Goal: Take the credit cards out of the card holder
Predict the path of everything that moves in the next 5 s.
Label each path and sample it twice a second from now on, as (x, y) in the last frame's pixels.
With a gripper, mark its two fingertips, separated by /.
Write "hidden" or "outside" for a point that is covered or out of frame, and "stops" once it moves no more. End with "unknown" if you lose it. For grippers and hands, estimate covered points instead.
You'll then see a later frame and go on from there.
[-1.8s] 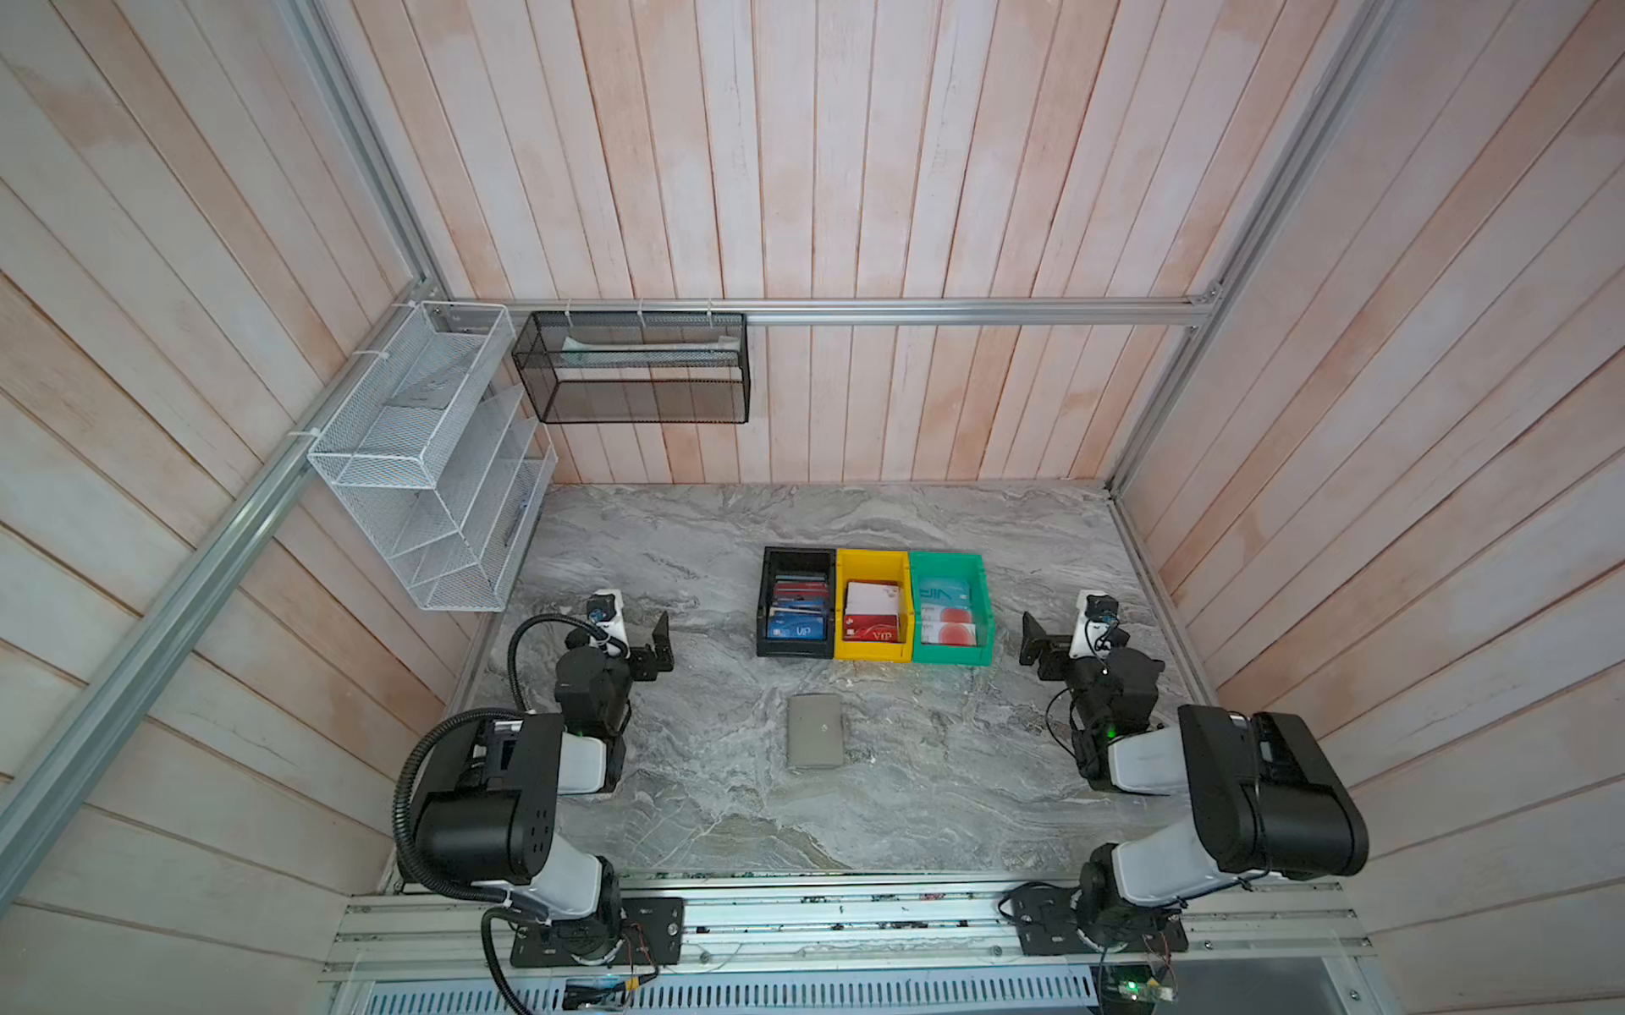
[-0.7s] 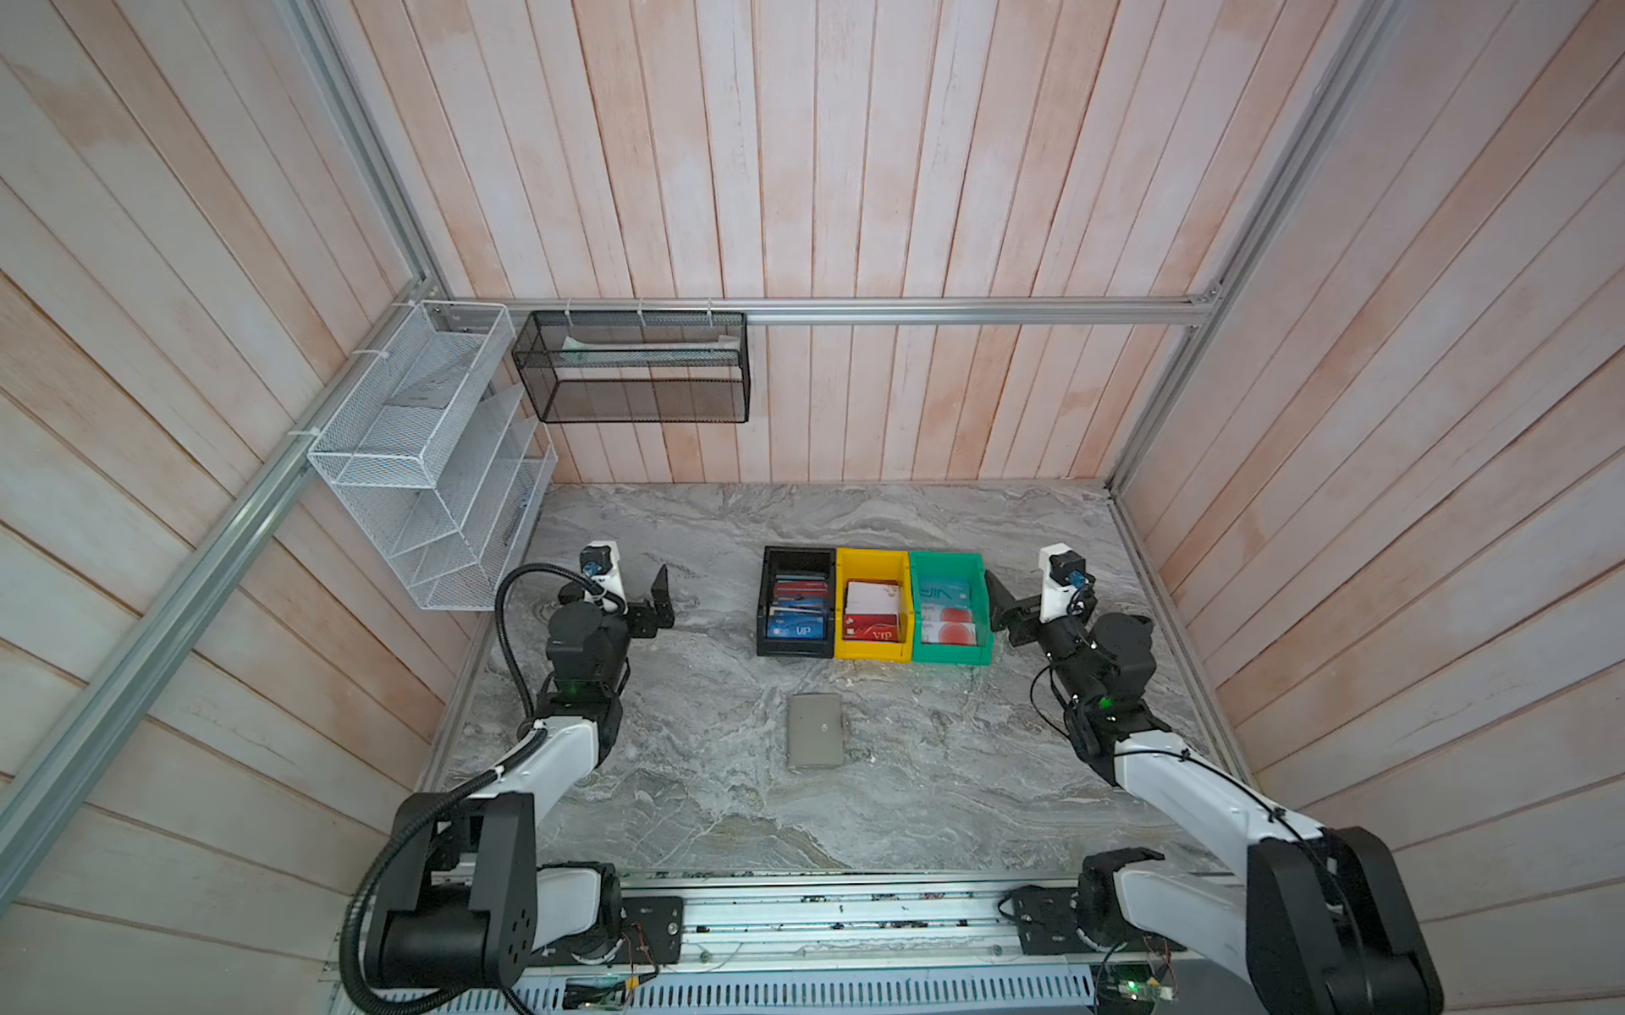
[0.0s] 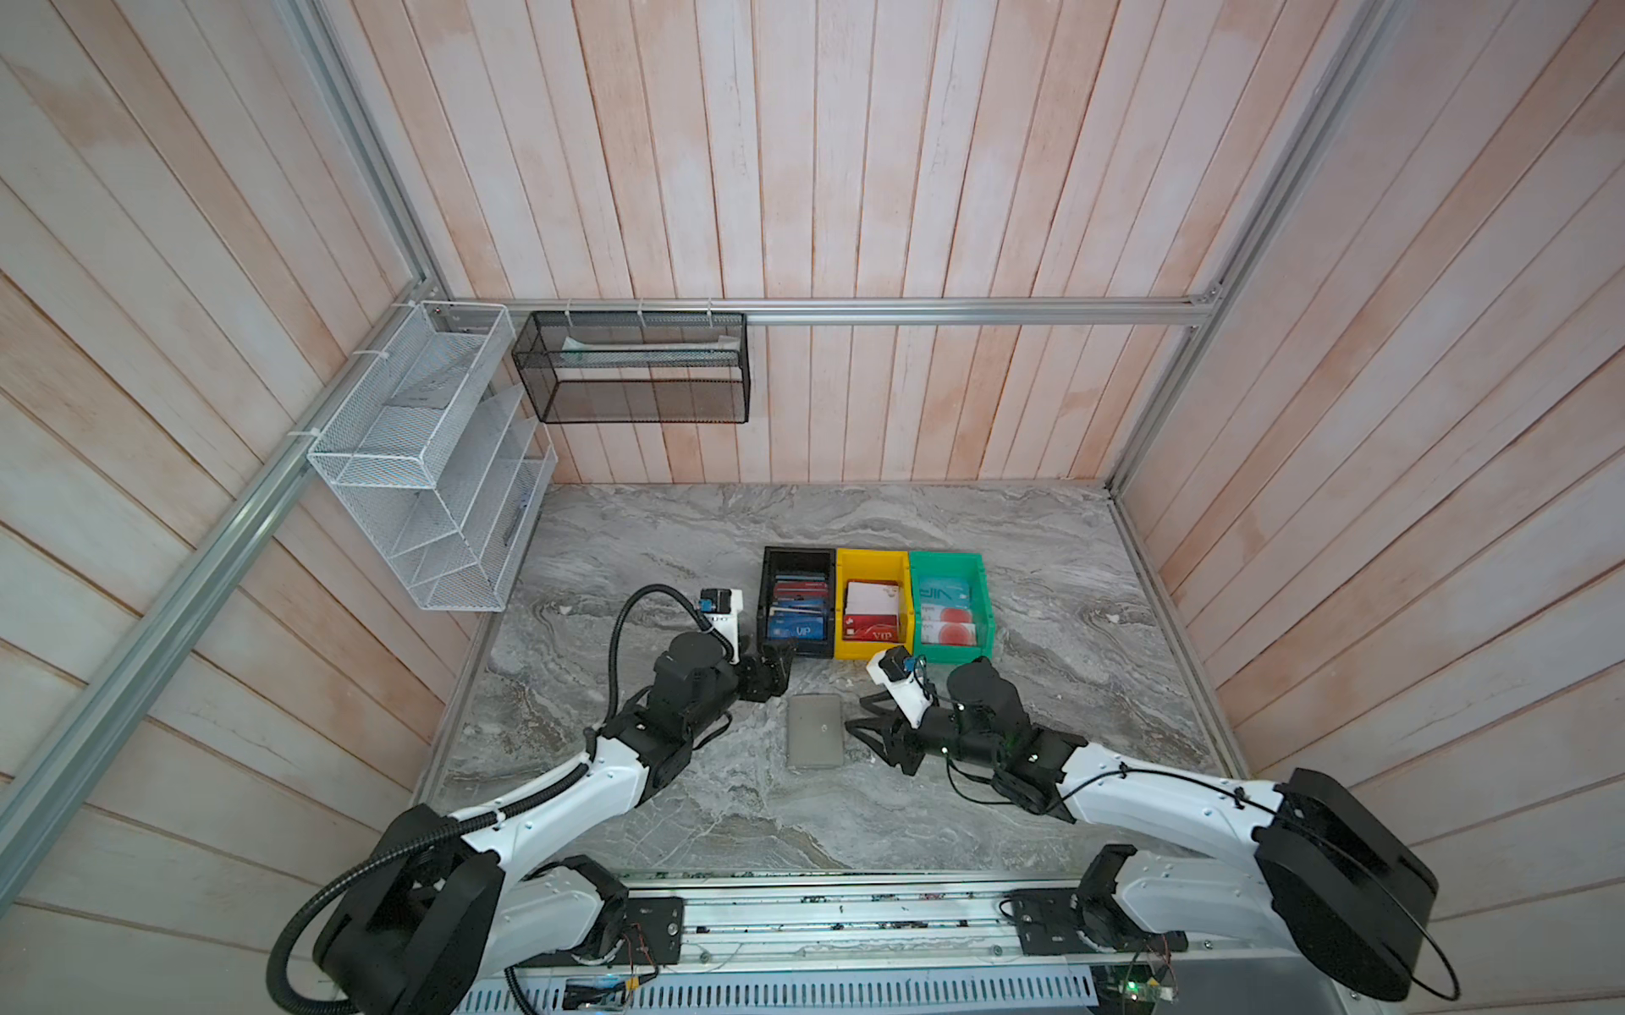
grey card holder: (815, 731) (815, 731) (815, 731) (815, 731) (814, 731) (811, 730) (804, 727) (796, 727) (786, 730) stops
robot's left gripper: (749, 637)/(793, 641) (770, 707)/(791, 704) (769, 719)/(782, 716) (777, 725)/(788, 723) (780, 725)/(790, 723) (783, 723)/(792, 721) (782, 723)/(791, 721) (749, 726)/(759, 724) (733, 708)/(743, 705) (768, 700)/(776, 696) (768, 720)/(776, 715)
robot's right gripper: (848, 722)/(862, 702) (834, 748)/(838, 740) (842, 714)/(845, 712) (849, 702)/(851, 700) (844, 706)/(847, 703) (835, 717)/(837, 715) (812, 716)/(814, 713) (793, 721)/(795, 718) (773, 713)/(775, 710) (772, 726)/(774, 723) (799, 723)/(802, 720)

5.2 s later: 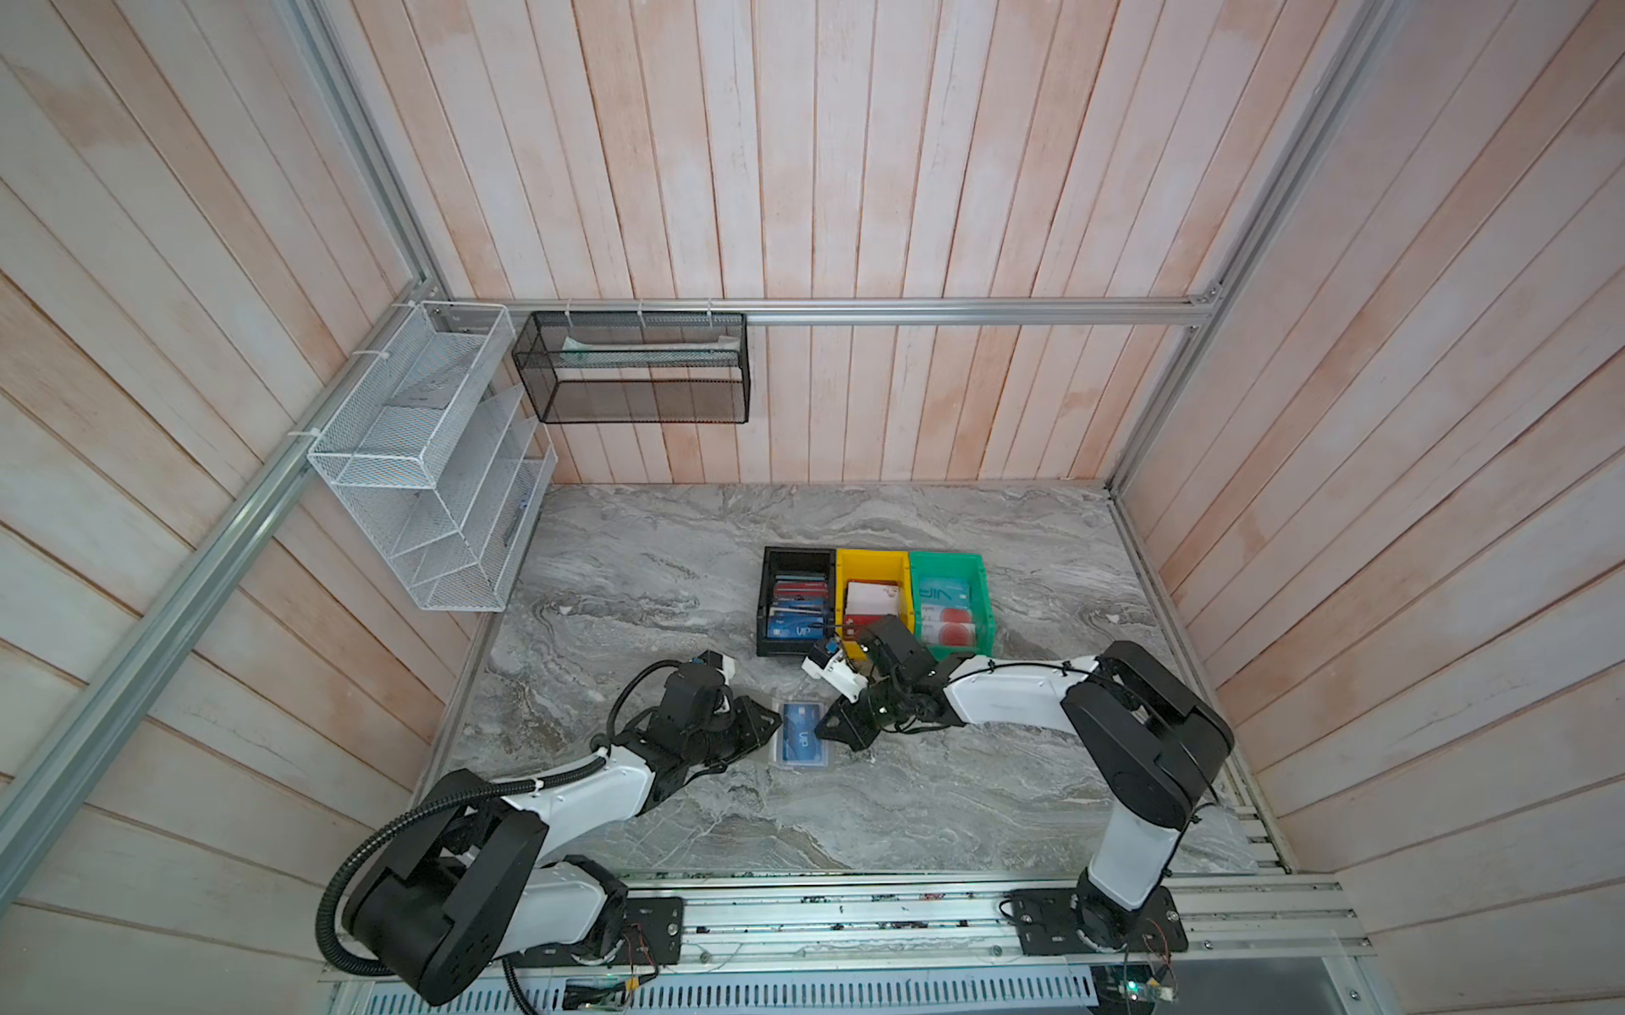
blue credit card: (800, 733) (798, 733) (796, 733) (795, 733) (793, 733) (792, 733) (792, 733) (790, 733) (790, 733) (785, 736) (747, 733)
robot's left gripper: (772, 725)/(780, 720) (767, 732)/(779, 725) (776, 732)/(786, 725) (774, 738)/(782, 732) (774, 736)/(780, 732) (775, 735)/(779, 732) (773, 731)/(775, 729) (771, 730)/(774, 728) (776, 729)/(777, 728) (766, 733)/(766, 733) (732, 730)/(732, 730)

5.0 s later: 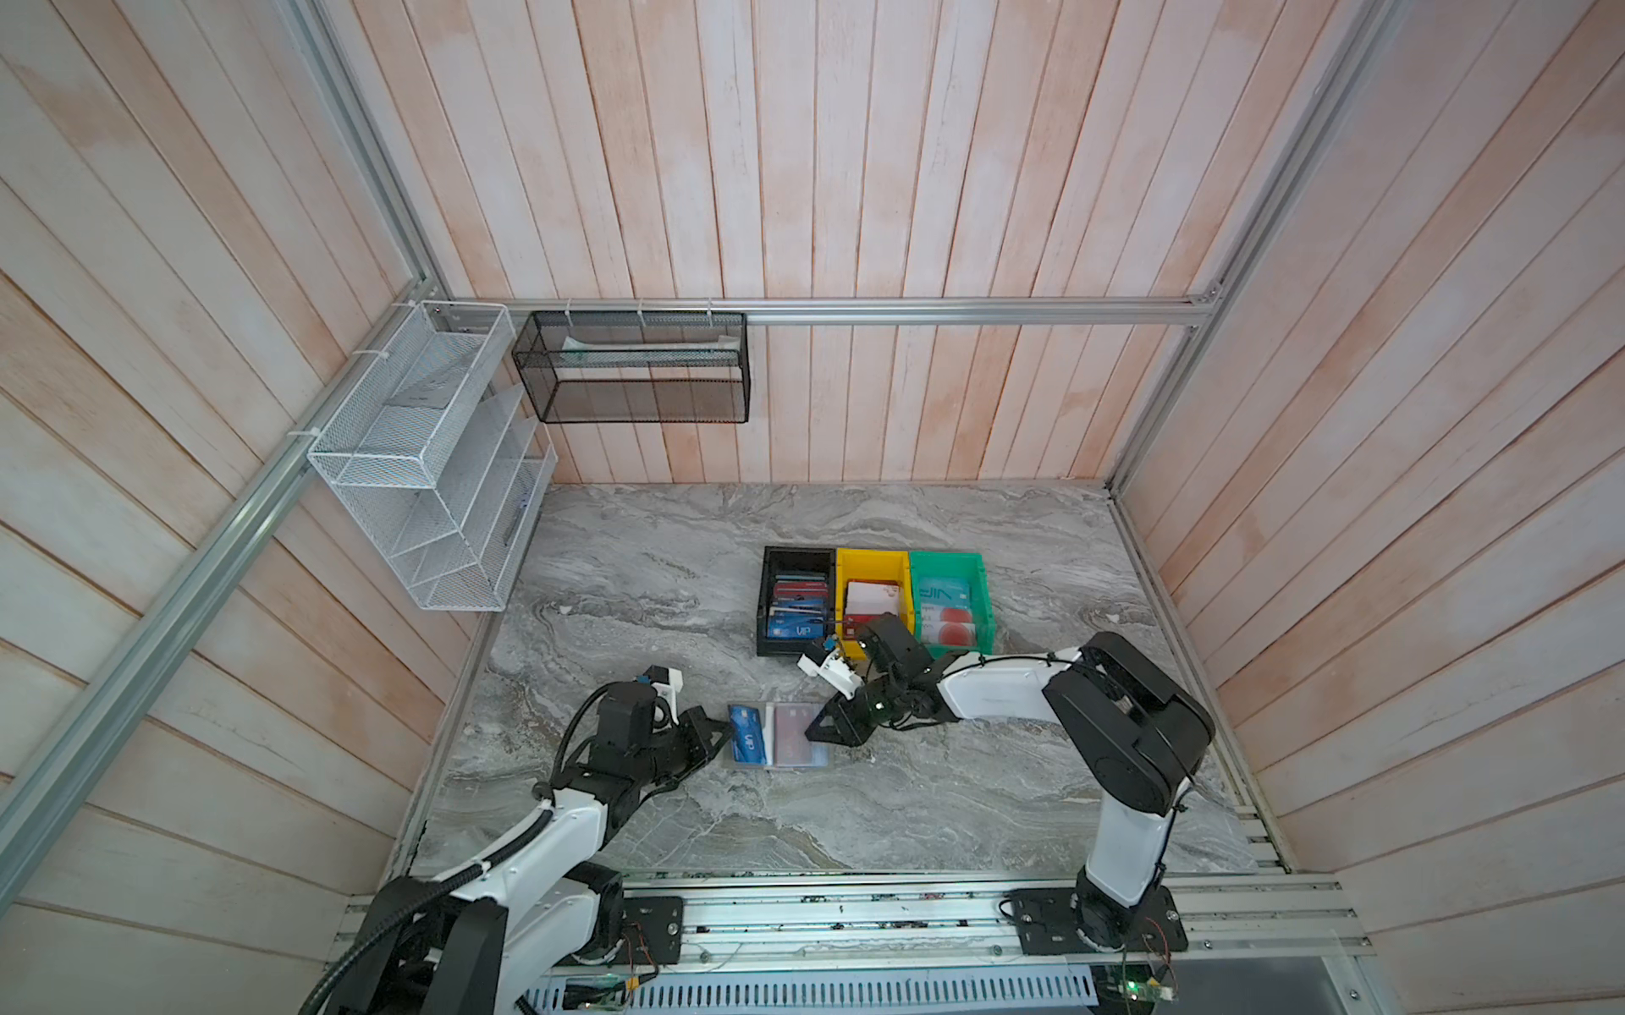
blue credit card: (747, 733) (751, 705) (758, 693) (757, 688) (757, 687) (762, 676) (778, 633) (794, 598) (800, 615) (803, 627) (805, 632)
robot's left gripper: (732, 730)/(732, 730) (735, 702)/(735, 702) (743, 686)/(743, 686) (742, 685)/(742, 685) (742, 685)/(742, 685) (741, 690)/(744, 687) (736, 708)/(749, 695) stops
robot's right gripper: (808, 736)/(813, 731) (802, 720)/(808, 713) (785, 710)/(788, 707) (774, 699)/(776, 697) (774, 696)/(774, 696) (776, 689)/(776, 689) (799, 640)/(799, 640) (808, 590)/(808, 589) (821, 622)/(821, 622) (818, 628)/(818, 627) (822, 637)/(823, 637)

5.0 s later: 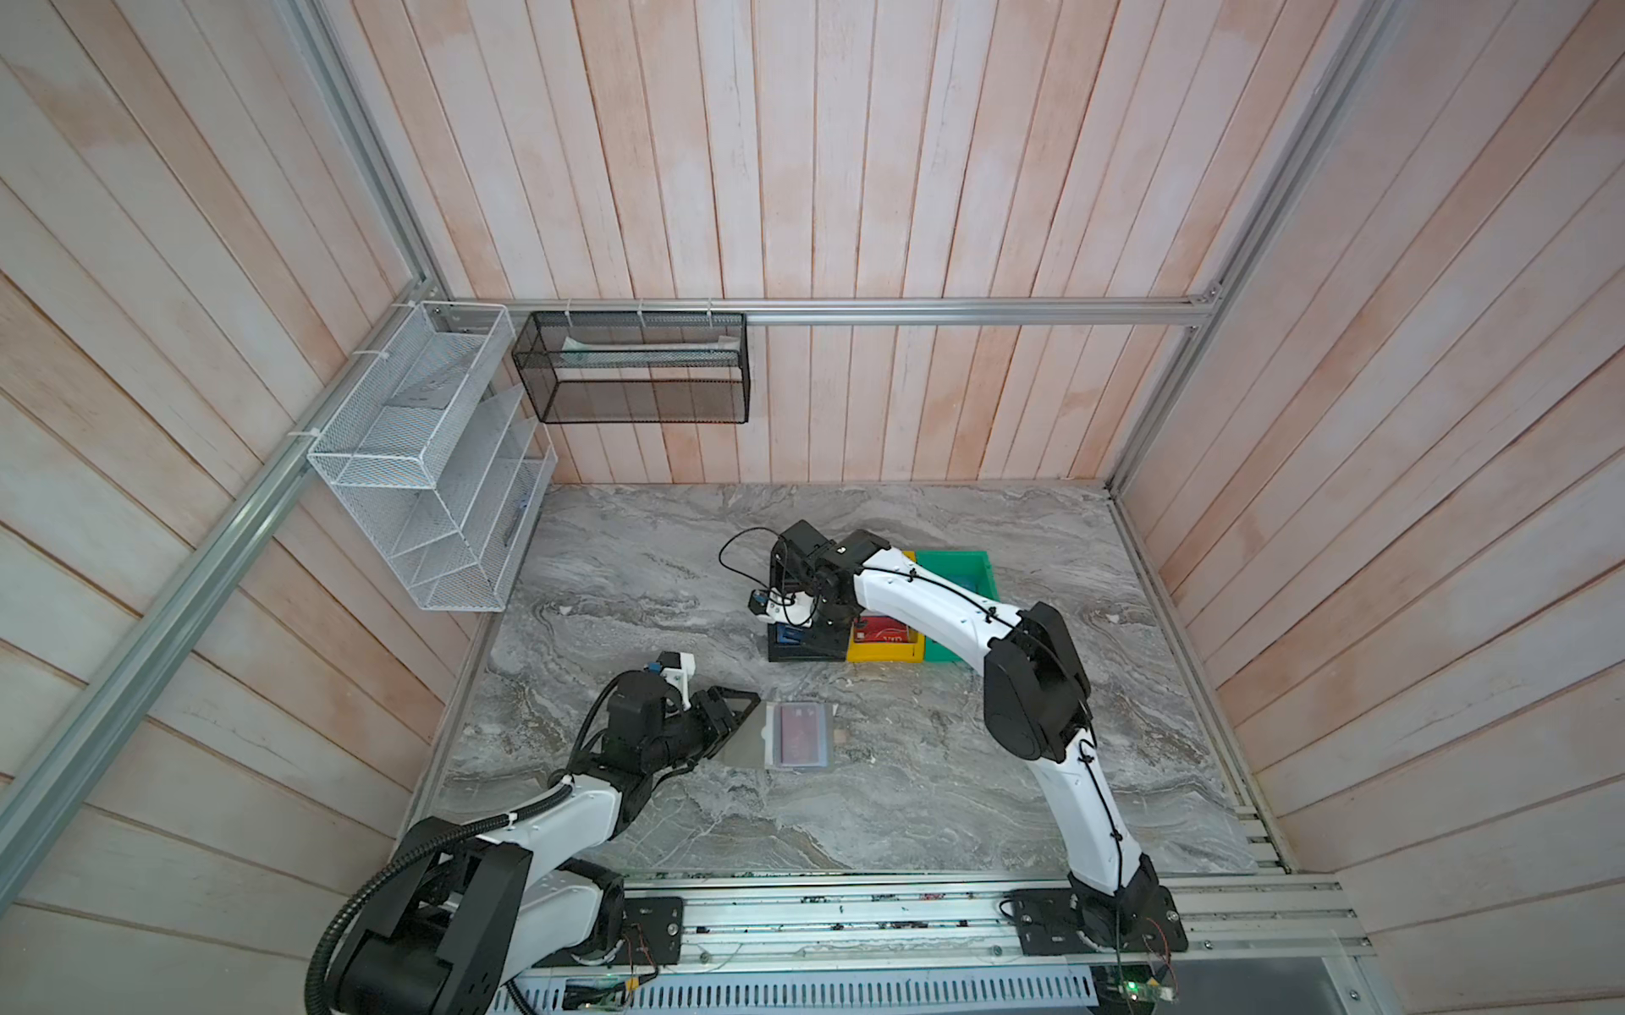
robot's right gripper: (822, 638)/(822, 637) (818, 615)/(821, 604) (810, 665)/(813, 658) (822, 741)/(823, 740) (816, 738)/(816, 738) stops

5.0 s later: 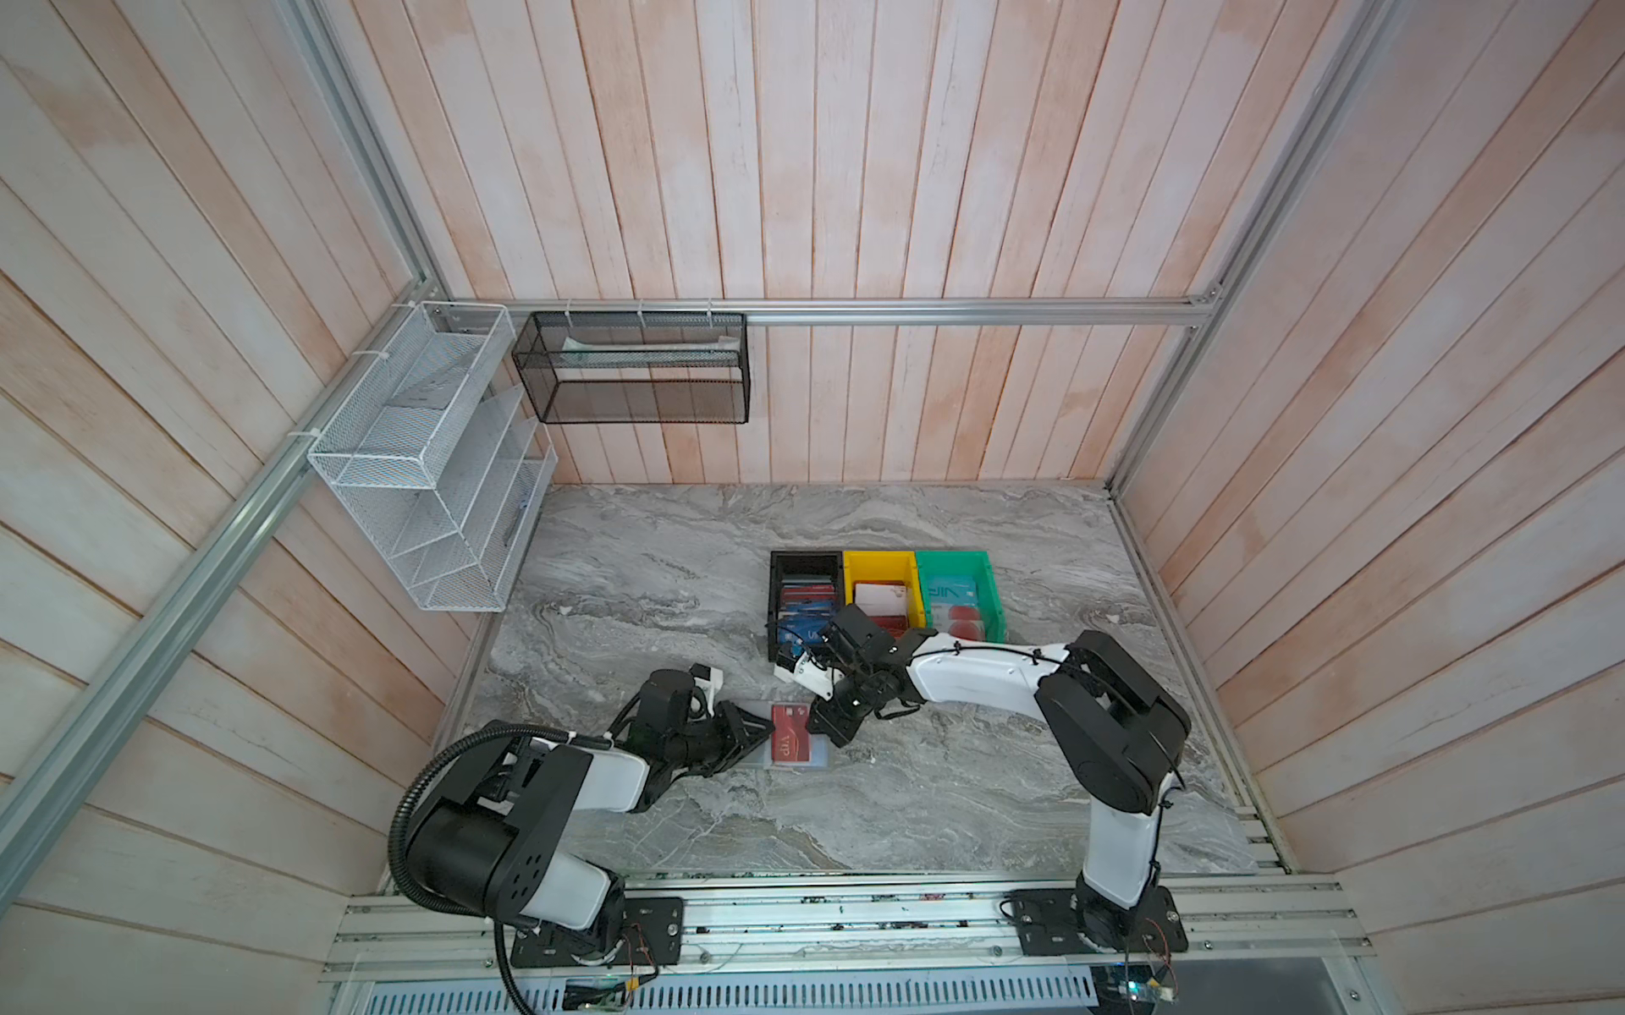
red credit card: (790, 733) (790, 733) (790, 733) (787, 735) (777, 741) (776, 741) (775, 741) (759, 741) (747, 718) (767, 680) (768, 673)
robot's left gripper: (768, 733)/(774, 727) (776, 729)/(779, 727) (776, 727)/(776, 727) (775, 731)/(775, 731) (758, 740)/(760, 739) (758, 740)/(759, 740) (759, 740)/(759, 740) (744, 738)/(744, 738) (732, 714)/(732, 714) (749, 679)/(749, 679) (753, 673)/(753, 673)
robot's right gripper: (809, 729)/(809, 729) (809, 729)/(809, 729) (809, 730)/(809, 729) (809, 730)/(809, 729) (808, 732)/(808, 731) (808, 733)/(809, 731) (808, 733)/(809, 732) (808, 734)/(810, 731) (814, 687)/(822, 676) (810, 676)/(813, 673) (787, 678)/(789, 676)

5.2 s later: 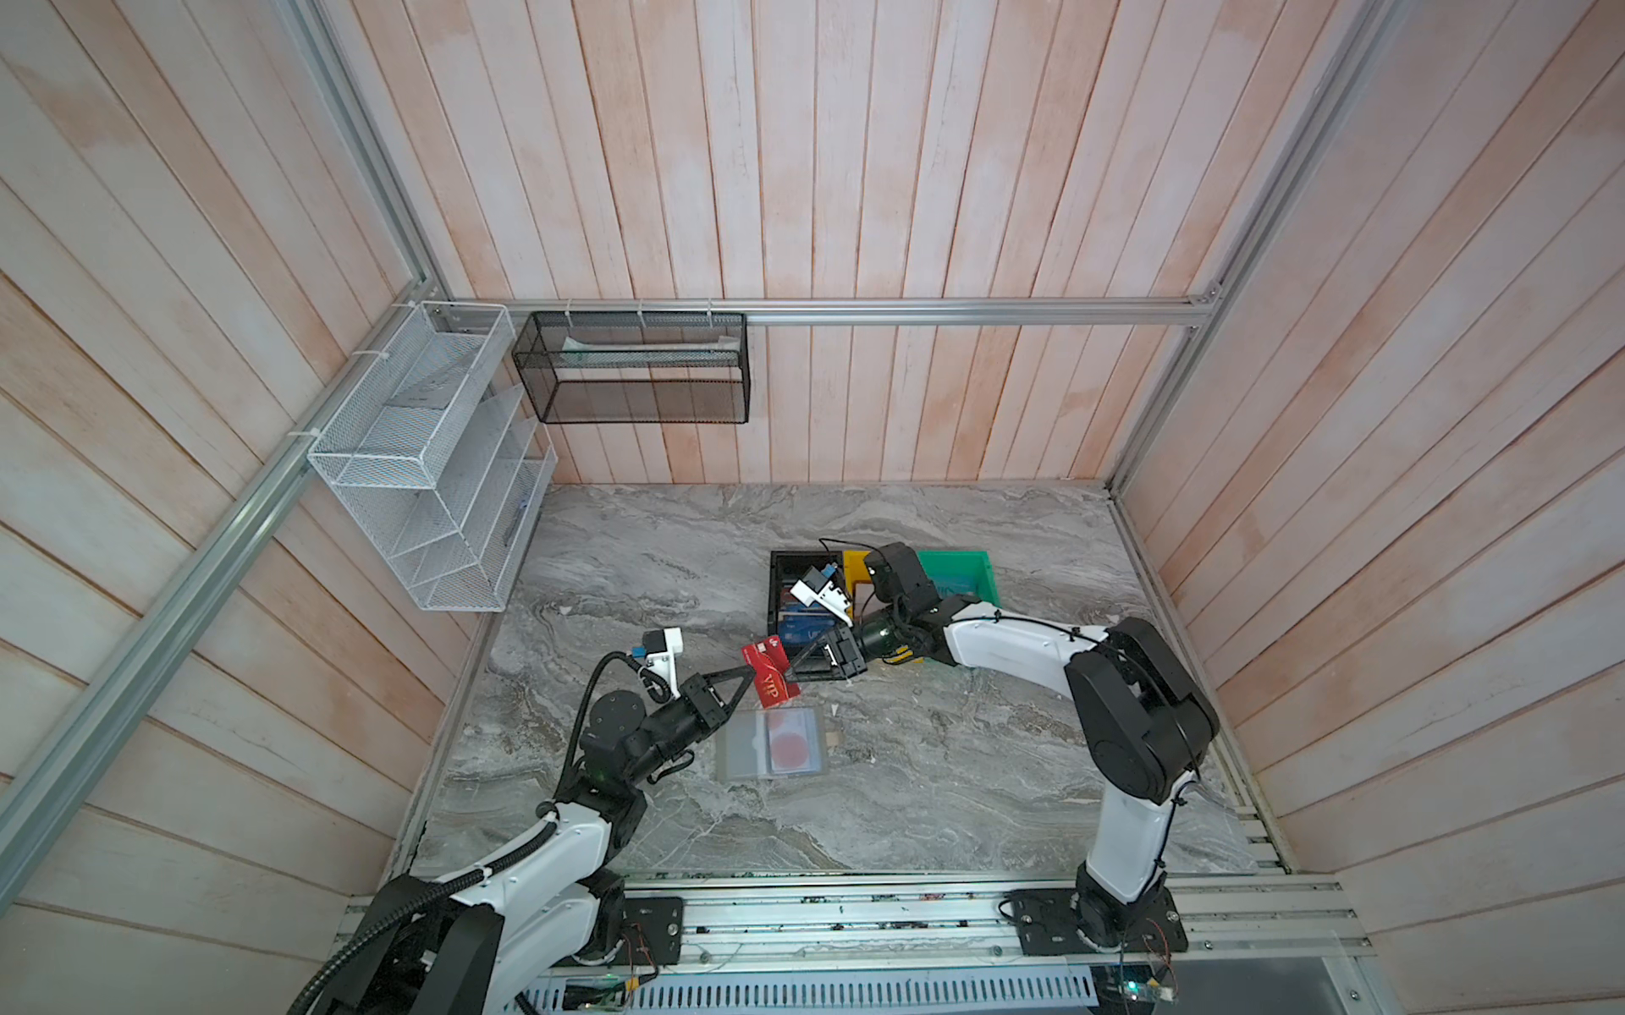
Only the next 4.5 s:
red credit card: (769, 670) (767, 667) (777, 657) (827, 622) (884, 608) (878, 625) stops
robot's left gripper: (753, 671)/(753, 671) (750, 666)/(750, 666) (753, 669)/(753, 668) (749, 686)/(757, 678) (754, 695)/(763, 686) (754, 696)/(764, 687) (754, 698)/(764, 689) (755, 700)/(764, 691) (752, 707)/(762, 697) (743, 737)/(755, 727)
robot's right gripper: (785, 677)/(785, 675) (781, 685)/(781, 683) (785, 687)/(785, 687) (851, 634)/(851, 634) (908, 610)/(908, 609) (902, 632)/(902, 632) (900, 640)/(900, 639) (896, 637)/(900, 625) (888, 596)/(893, 585) (828, 706)/(830, 702)

